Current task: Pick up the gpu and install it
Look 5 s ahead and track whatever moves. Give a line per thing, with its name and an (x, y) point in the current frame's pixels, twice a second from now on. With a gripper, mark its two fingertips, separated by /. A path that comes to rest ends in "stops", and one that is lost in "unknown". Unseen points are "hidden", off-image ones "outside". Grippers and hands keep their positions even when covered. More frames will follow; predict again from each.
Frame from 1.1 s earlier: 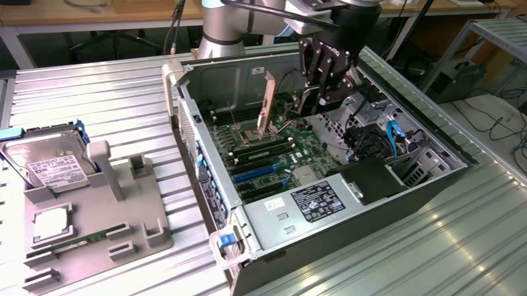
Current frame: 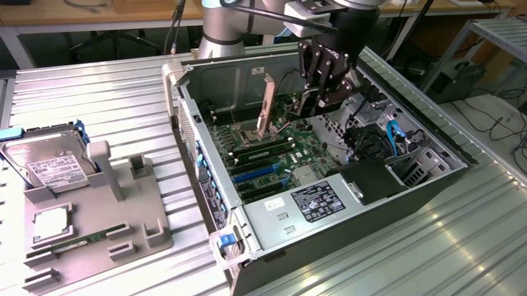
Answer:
graphics card with metal bracket: (300, 104) (300, 105) (299, 106) (299, 107) (299, 108) (299, 109) (298, 111) (298, 113) (297, 114) stops
gripper: (309, 107)/(315, 113) (309, 107)/(315, 114) (309, 108)/(315, 115) (308, 110)/(314, 117) (308, 111)/(314, 118) (307, 112)/(313, 119) (307, 113)/(313, 120) (306, 115)/(312, 121) (306, 116)/(311, 123) stops

